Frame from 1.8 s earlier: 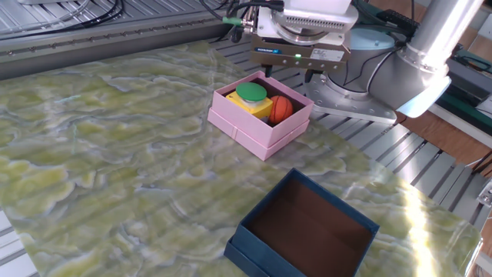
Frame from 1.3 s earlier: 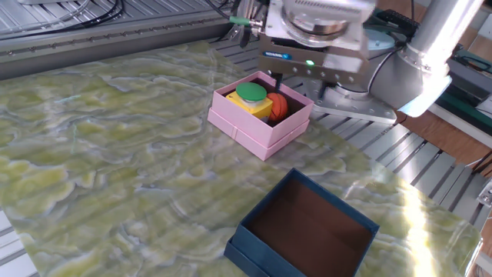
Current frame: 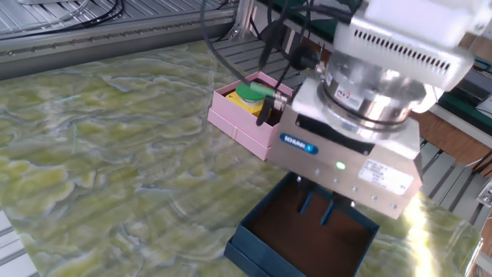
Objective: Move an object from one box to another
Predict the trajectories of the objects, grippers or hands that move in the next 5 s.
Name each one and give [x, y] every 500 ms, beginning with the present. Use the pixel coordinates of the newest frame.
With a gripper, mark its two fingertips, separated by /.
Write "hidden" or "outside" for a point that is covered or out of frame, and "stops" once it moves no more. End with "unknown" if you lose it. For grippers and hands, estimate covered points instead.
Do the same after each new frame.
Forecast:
gripper: [318, 215]/[301, 207] [315, 219]/[299, 212] [325, 225]/[309, 218] [333, 254]/[317, 249] [329, 267]/[313, 262] [325, 273]/[308, 267] [321, 275]/[288, 263] outside/[282, 267] outside/[282, 273] outside/[287, 275] outside

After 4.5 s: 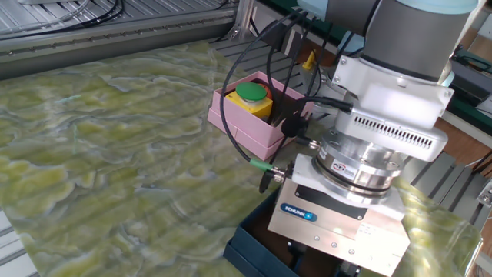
small soccer ball: hidden hidden hidden hidden hidden hidden hidden hidden hidden [310, 240] [303, 198]
gripper: outside/[288, 275] outside outside outside outside outside outside outside outside [313, 248]/[307, 246] [308, 197]/[302, 196]

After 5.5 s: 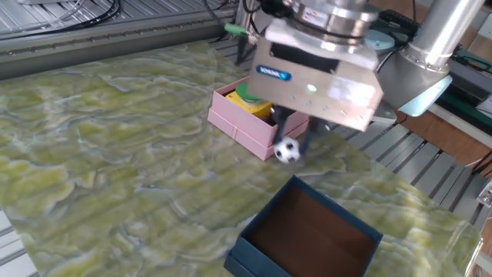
small soccer ball: [288, 150] [276, 129] [264, 101] [278, 77] [291, 61] [298, 49] [289, 54] [286, 57] [287, 63] [286, 70] [283, 78]
gripper: [290, 152]/[285, 151] [272, 123]/[268, 122] [264, 102]/[260, 101] [275, 79]/[272, 77] [293, 58]/[289, 58] [297, 48]/[293, 47] [288, 53]/[284, 52] [286, 56]/[282, 55] [285, 63]/[281, 62] [285, 69]/[281, 68] [283, 77]/[280, 76]

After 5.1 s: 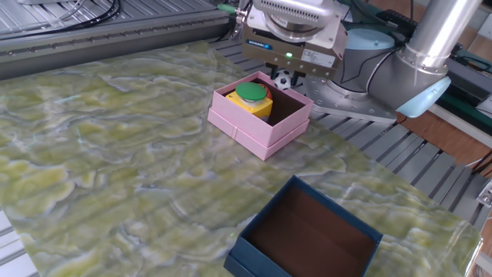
small soccer ball: [282, 80] [281, 88] [281, 91] [281, 94] [281, 96] [283, 97] [284, 97] hidden hidden hidden hidden
gripper: [283, 79]/[279, 78] [281, 87]/[278, 86] [280, 94]/[276, 93] [281, 95]/[278, 94] [281, 97]/[278, 96] [283, 97]/[279, 96] [294, 99]/[271, 94] [294, 99]/[271, 94] [289, 103]/[265, 97] [260, 119]/[256, 117] [240, 133]/[235, 130]

